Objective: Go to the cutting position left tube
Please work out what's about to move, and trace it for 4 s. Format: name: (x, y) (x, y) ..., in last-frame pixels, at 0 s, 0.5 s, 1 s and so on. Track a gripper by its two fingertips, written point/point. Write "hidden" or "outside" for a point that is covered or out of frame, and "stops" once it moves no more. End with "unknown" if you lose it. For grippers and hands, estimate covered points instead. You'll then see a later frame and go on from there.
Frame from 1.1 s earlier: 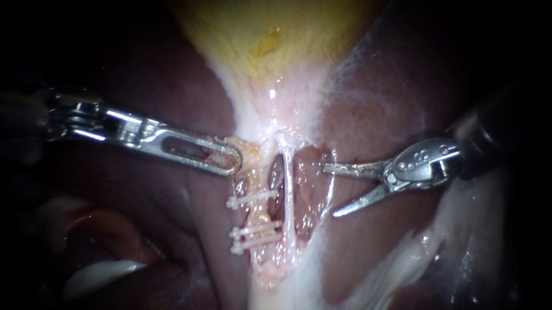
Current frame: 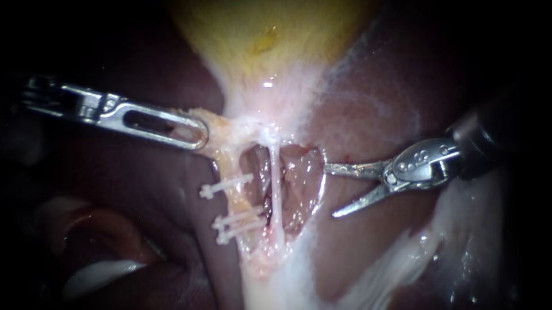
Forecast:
left gripper: (208, 132)/(206, 139) (206, 132)/(204, 139) (207, 135)/(205, 142) (208, 138)/(206, 145) (209, 141)/(208, 148) (210, 142)/(209, 149) (212, 143)/(210, 150) stops
right gripper: (325, 169)/(334, 215) (319, 172)/(329, 218) (292, 177)/(299, 223) (267, 181)/(268, 226) (249, 185)/(247, 228) (247, 194)/(231, 231) (242, 197)/(215, 227) (233, 199)/(200, 224) (228, 201)/(191, 226)

